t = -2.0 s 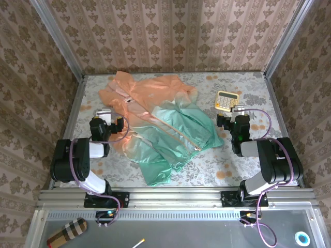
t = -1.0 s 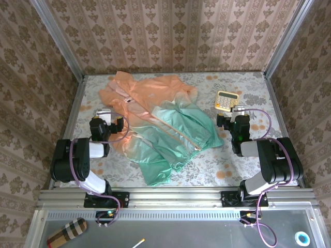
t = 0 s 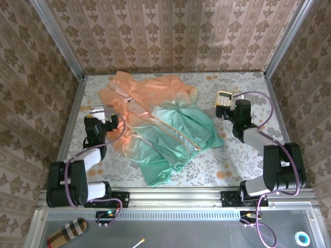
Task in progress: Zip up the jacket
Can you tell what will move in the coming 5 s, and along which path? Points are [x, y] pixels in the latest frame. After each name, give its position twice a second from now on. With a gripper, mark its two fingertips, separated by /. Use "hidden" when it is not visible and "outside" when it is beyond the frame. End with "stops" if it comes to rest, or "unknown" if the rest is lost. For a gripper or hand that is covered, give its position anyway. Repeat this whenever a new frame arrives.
robot's left gripper: [94, 115]/[112, 114] [108, 125]/[120, 122] [133, 136]/[142, 133] [142, 115]/[142, 115] [126, 113]/[131, 111] [140, 147]/[141, 147] [139, 154]/[140, 154] [140, 150]/[145, 150] [145, 159]/[152, 161] [148, 162]/[154, 164] [147, 153]/[147, 153]
robot's right gripper: [220, 106]/[239, 105] [200, 108]/[216, 105] [190, 122]/[195, 122] [187, 140]/[188, 140] [174, 134]/[177, 133] [170, 135]/[172, 135] [173, 133]/[175, 133] [171, 129]/[175, 128] [171, 144]/[175, 144] [173, 147]/[177, 147] [173, 149]/[177, 149]

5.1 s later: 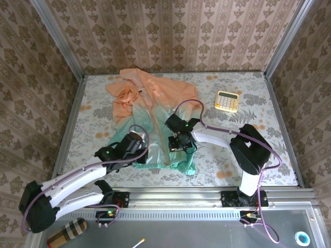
robot's left gripper: [146, 153]/[146, 153] [146, 150]/[146, 150] [149, 148]/[149, 148] [150, 147]/[150, 147] [146, 142]/[150, 141] [149, 143]/[154, 142] [152, 148]/[156, 146] [155, 145]/[158, 143] [155, 147]/[158, 144] [158, 146]/[158, 145] [154, 147]/[157, 143]
robot's right gripper: [173, 149]/[177, 149] [163, 137]/[168, 137] [152, 137]/[157, 138] [148, 139]/[151, 140] [153, 140]/[153, 140] [161, 138]/[161, 138] [159, 138]/[159, 138] stops

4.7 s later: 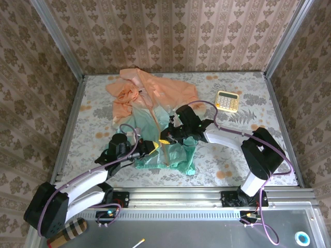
robot's left gripper: [157, 145]/[157, 145] [152, 145]/[155, 143] [156, 147]/[157, 146] [155, 147]/[157, 145] [156, 146]/[158, 144] [157, 145]/[158, 144] [156, 145]/[156, 145] [155, 144]/[155, 144] [149, 148]/[149, 148] [148, 153]/[148, 153] [149, 153]/[149, 153]
robot's right gripper: [159, 140]/[159, 140] [159, 140]/[159, 140] [159, 139]/[159, 139] [158, 140]/[158, 140] [158, 140]/[158, 140] [158, 141]/[158, 141] [158, 141]/[158, 141] [159, 141]/[161, 143] [169, 151]/[174, 152] [170, 162]/[177, 161] [169, 164]/[176, 163]

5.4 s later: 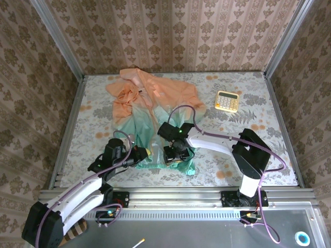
robot's left gripper: [149, 152]/[149, 152] [149, 152]/[149, 152] [149, 153]/[149, 153] [148, 154]/[148, 154] [151, 146]/[151, 146] [160, 144]/[160, 144] [153, 141]/[153, 141] [153, 133]/[153, 133] [157, 131]/[157, 131] stops
robot's right gripper: [169, 162]/[175, 161] [169, 162]/[175, 160] [171, 165]/[174, 163] [172, 158]/[172, 158] [167, 148]/[167, 148] [166, 144]/[166, 144] [169, 140]/[169, 140] [170, 136]/[170, 136] stops

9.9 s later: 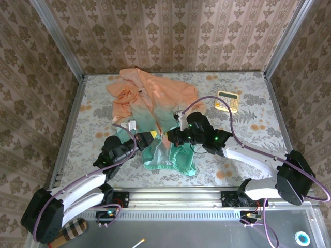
robot's left gripper: [156, 132]/[156, 132] [157, 134]/[157, 134] [156, 136]/[157, 136] [157, 141]/[157, 141] [157, 143]/[157, 143] [157, 144]/[157, 144] [156, 143]/[156, 143] [158, 149]/[158, 149] [157, 159]/[157, 159] [154, 165]/[154, 165] [153, 168]/[153, 168]
robot's right gripper: [167, 134]/[167, 134] [166, 133]/[166, 133] [166, 135]/[166, 135] [165, 137]/[165, 137] [165, 138]/[165, 138] [165, 139]/[165, 139] [165, 138]/[165, 138] [165, 143]/[165, 143] [167, 155]/[167, 155] [164, 161]/[165, 161] [158, 161]/[163, 160]

